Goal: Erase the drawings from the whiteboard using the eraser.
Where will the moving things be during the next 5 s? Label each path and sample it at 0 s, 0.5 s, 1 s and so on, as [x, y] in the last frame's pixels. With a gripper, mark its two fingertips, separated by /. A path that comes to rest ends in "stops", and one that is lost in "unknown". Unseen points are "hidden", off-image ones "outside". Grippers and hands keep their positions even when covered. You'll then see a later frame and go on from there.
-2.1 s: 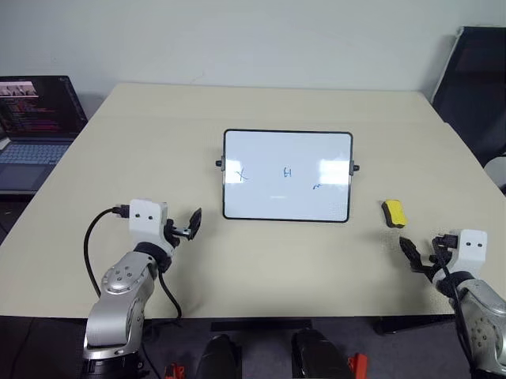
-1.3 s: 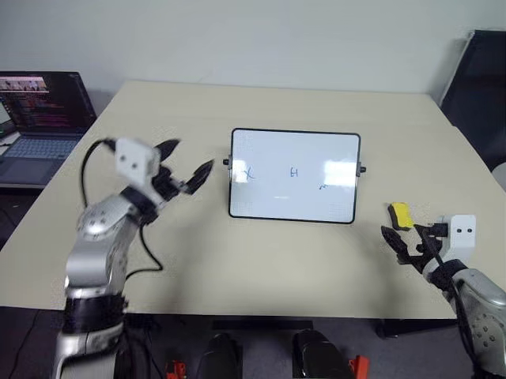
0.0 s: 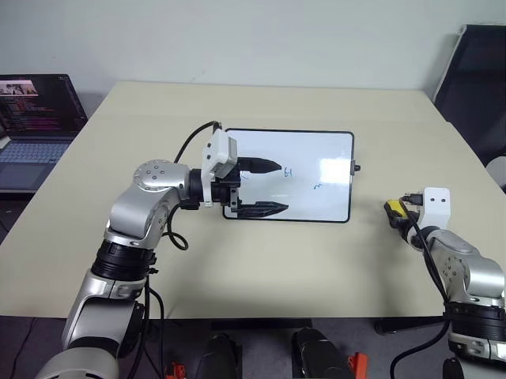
yellow and black eraser: [397, 213] [390, 209] [371, 208] [341, 205] [331, 182] [322, 195] [326, 183] [323, 187] [315, 194] [307, 193] [293, 174]
left gripper: [282, 167]/[289, 207] [265, 182]/[274, 217] [244, 195]/[257, 228] [244, 193]/[258, 227] [250, 192]/[263, 226] [250, 192]/[264, 226] [250, 191]/[264, 226] [242, 191]/[258, 223] [223, 191]/[243, 217] [214, 191]/[237, 216] [219, 189]/[241, 215]
right gripper: [384, 205]/[402, 202] [376, 202]/[395, 201] [354, 202]/[375, 203] [325, 201]/[346, 199] [319, 181]/[337, 177] [313, 197]/[328, 189] [317, 185]/[333, 178] [311, 187]/[329, 181] [299, 192]/[319, 188] [292, 193]/[311, 187] [281, 177]/[298, 169]

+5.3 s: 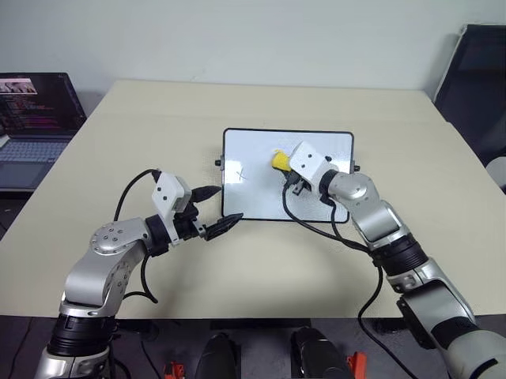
yellow and black eraser: [284, 163] [287, 171] [290, 171] [298, 166] [294, 172] [293, 175] [297, 203] [288, 204] [249, 161] [244, 169] [244, 165]
left gripper: [222, 188]/[244, 214] [222, 188]/[244, 214] [222, 188]/[244, 214] [223, 188]/[244, 215] [220, 187]/[242, 213] [208, 181]/[232, 202] [181, 199]/[208, 217] [176, 198]/[204, 218] [187, 193]/[213, 214] [195, 191]/[219, 213] [198, 191]/[222, 214]
right gripper: [275, 167]/[289, 158] [278, 175]/[292, 165] [282, 175]/[294, 164] [290, 170]/[303, 160] [285, 176]/[299, 166] [276, 174]/[297, 168] [278, 204]/[300, 196] [270, 205]/[290, 195] [240, 166]/[254, 156] [241, 176]/[246, 161] [240, 172]/[246, 157]

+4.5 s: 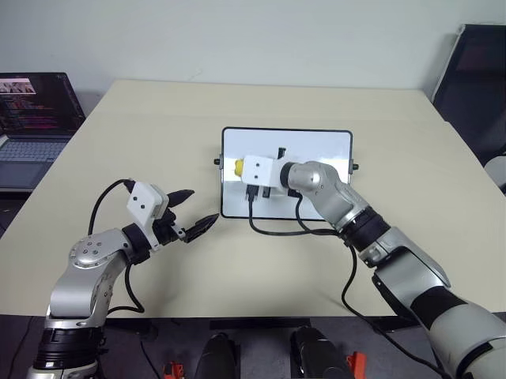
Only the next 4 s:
yellow and black eraser: [244, 169] [244, 165] [245, 184] [264, 170] [342, 184] [386, 212] [397, 210] stops
left gripper: [195, 191]/[219, 213] [198, 191]/[222, 214] [200, 191]/[224, 215] [209, 185]/[231, 210] [256, 175]/[274, 206] [314, 186]/[320, 222] [337, 186]/[340, 225] [317, 179]/[325, 214] [199, 174]/[229, 188]
right gripper: [241, 176]/[246, 161] [240, 172]/[246, 157] [243, 191]/[246, 176] [256, 175]/[267, 164] [327, 181]/[347, 179] [373, 205]/[392, 203] [384, 203]/[403, 200] [380, 190]/[414, 189] [372, 204]/[411, 204]

